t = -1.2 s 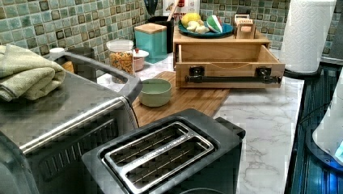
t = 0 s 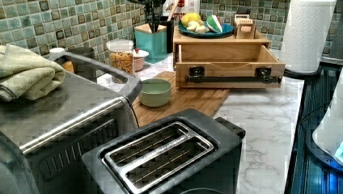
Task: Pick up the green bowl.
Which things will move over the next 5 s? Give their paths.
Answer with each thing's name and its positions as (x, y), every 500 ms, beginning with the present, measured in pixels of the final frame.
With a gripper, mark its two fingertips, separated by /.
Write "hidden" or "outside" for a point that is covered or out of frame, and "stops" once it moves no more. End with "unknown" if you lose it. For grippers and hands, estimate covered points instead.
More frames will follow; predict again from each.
green bowl: (155, 92) (155, 92) (155, 92) (155, 92) (155, 92) (155, 92) (155, 92) (156, 93) (157, 94) (171, 95) (165, 64)
black robot gripper: (152, 31)/(155, 33) (156, 53)/(170, 51) (156, 68)/(183, 67) (153, 75)/(183, 76) (152, 79)/(180, 83) (153, 85)/(180, 91) (160, 94)/(185, 101) (163, 97)/(179, 105) (170, 100)/(175, 104) (185, 99)/(190, 102) (181, 67)/(186, 70)

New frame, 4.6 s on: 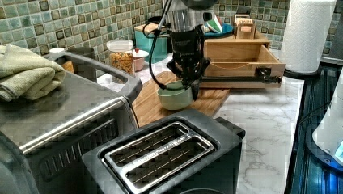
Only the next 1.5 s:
green bowl: (176, 95) (163, 57) (157, 17) hidden
black robot gripper: (190, 98)/(195, 101) (179, 60)/(184, 62) outside outside

